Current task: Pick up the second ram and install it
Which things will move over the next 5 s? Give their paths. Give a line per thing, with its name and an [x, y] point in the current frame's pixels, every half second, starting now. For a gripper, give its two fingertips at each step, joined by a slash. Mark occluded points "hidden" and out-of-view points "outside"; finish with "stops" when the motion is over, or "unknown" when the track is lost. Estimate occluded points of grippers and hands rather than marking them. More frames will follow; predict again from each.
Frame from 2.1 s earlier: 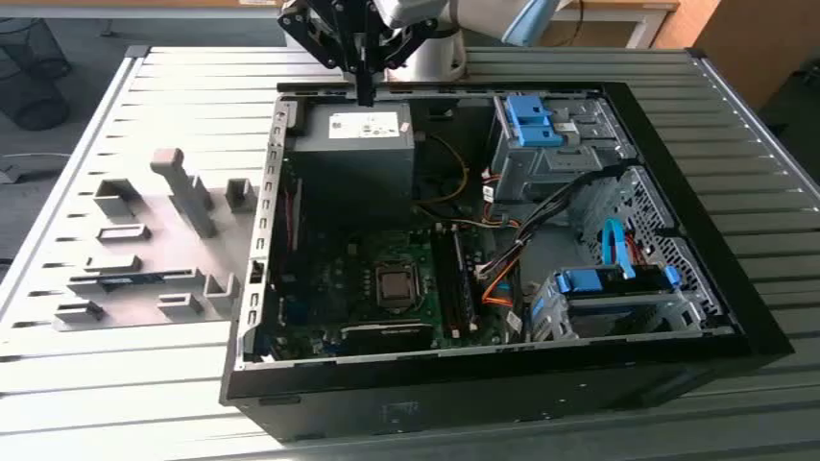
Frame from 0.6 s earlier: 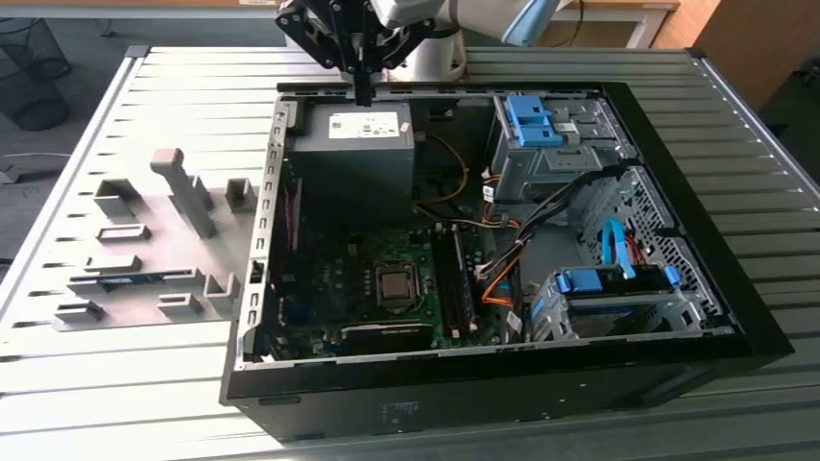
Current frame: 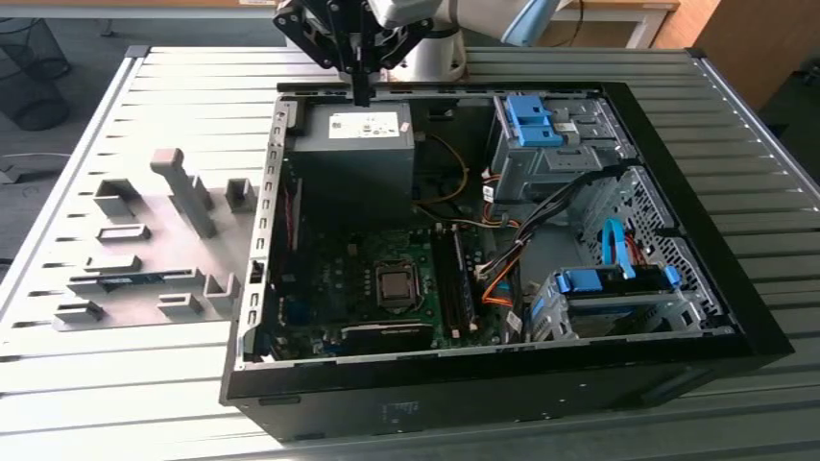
gripper: [364, 109]/[364, 109] [342, 110]/[342, 110] [341, 110]/[341, 110] [340, 110]/[340, 110] [339, 110]/[339, 110] [338, 110]/[338, 110] stops

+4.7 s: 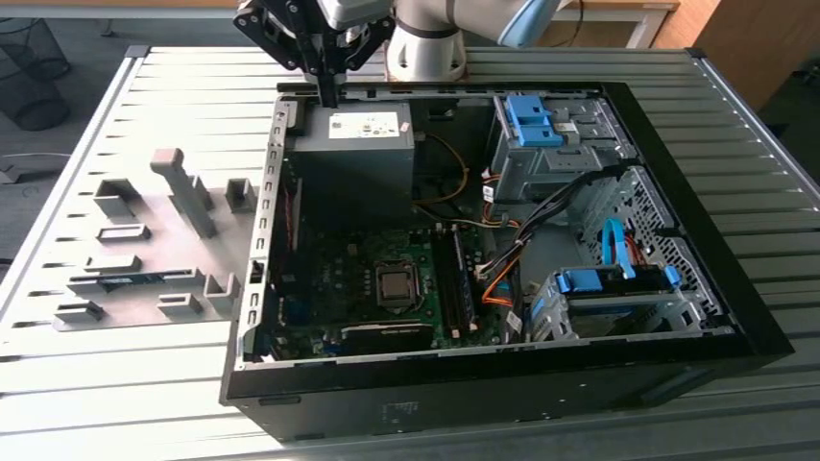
gripper: [333, 110]/[333, 110] [331, 111]/[331, 111] [328, 111]/[327, 111] [323, 111]/[322, 111] [319, 111]/[318, 111] [316, 111]/[315, 111] [312, 111]/[312, 111] [310, 112]/[309, 112] [307, 112]/[306, 112] stops

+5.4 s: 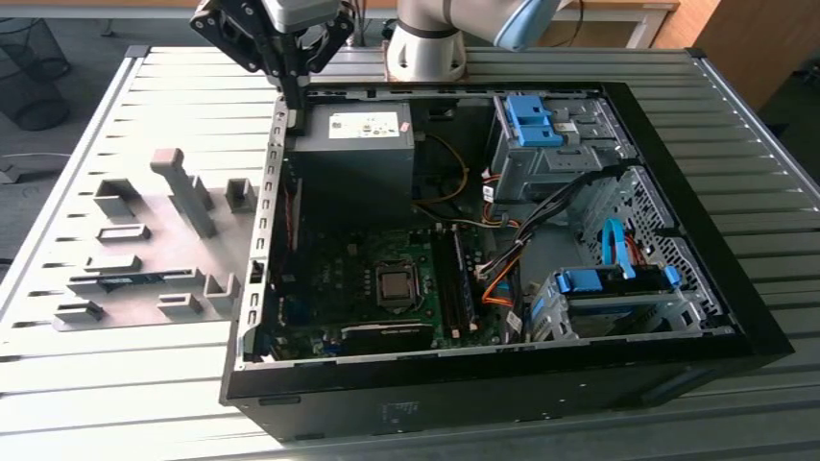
gripper: [300, 112]/[299, 112] [297, 113]/[296, 113] [295, 113]/[294, 113] [292, 113]/[291, 113] [288, 113]/[288, 113] [285, 113]/[285, 113] [282, 114]/[281, 114] [278, 114]/[277, 114] [274, 114]/[273, 114] [268, 114]/[267, 114] [261, 115]/[261, 114]

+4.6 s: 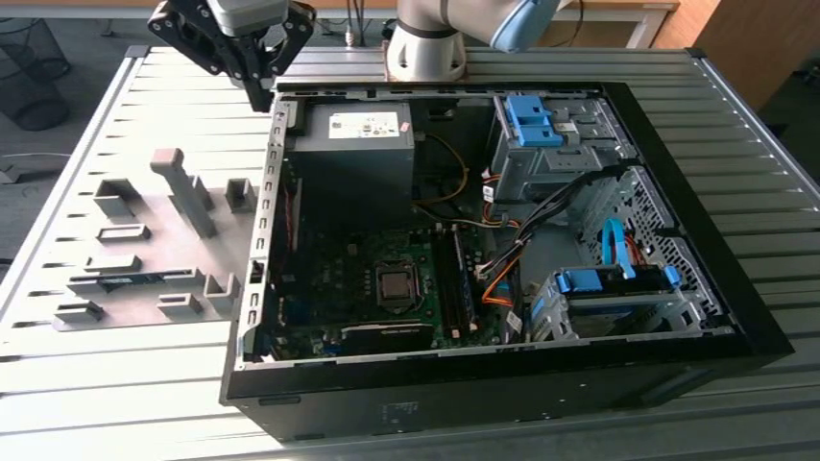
gripper: [267, 114]/[266, 114] [260, 115]/[260, 115] [256, 115]/[256, 115] [253, 115]/[252, 115] [250, 115]/[249, 115] [248, 115]/[247, 115] [247, 115]/[247, 115] [246, 115]/[245, 115] [244, 116]/[244, 116] [241, 116]/[240, 116] [237, 116]/[236, 116]

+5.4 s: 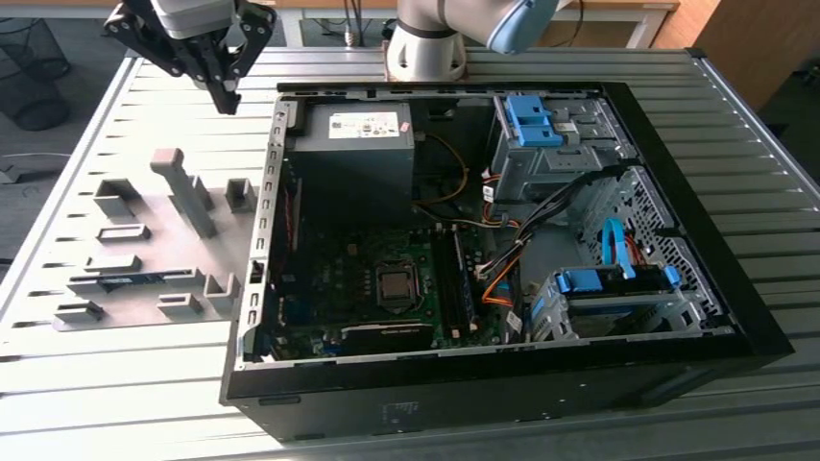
gripper: [234, 116]/[234, 116] [229, 116]/[229, 116] [223, 116]/[222, 116] [216, 117]/[215, 117] [209, 117]/[208, 117] [201, 117]/[200, 117] [192, 117]/[192, 117] [182, 117]/[182, 117] [171, 118]/[170, 118] [156, 118]/[156, 118] [142, 118]/[142, 118]

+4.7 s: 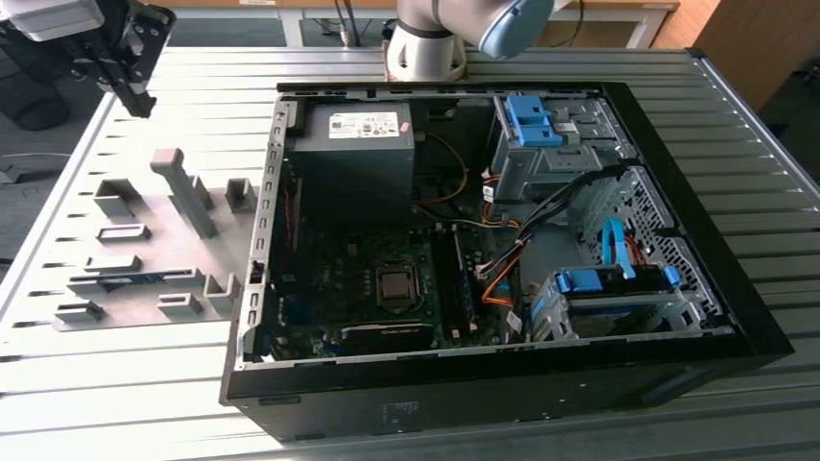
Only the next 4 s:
gripper: [151, 118]/[150, 118] [137, 118]/[137, 118] [128, 119]/[127, 119] [120, 119]/[120, 119] [119, 119]/[119, 119] [119, 119]/[118, 119] [119, 119]/[118, 119] [113, 119]/[112, 119] [110, 120]/[109, 120]

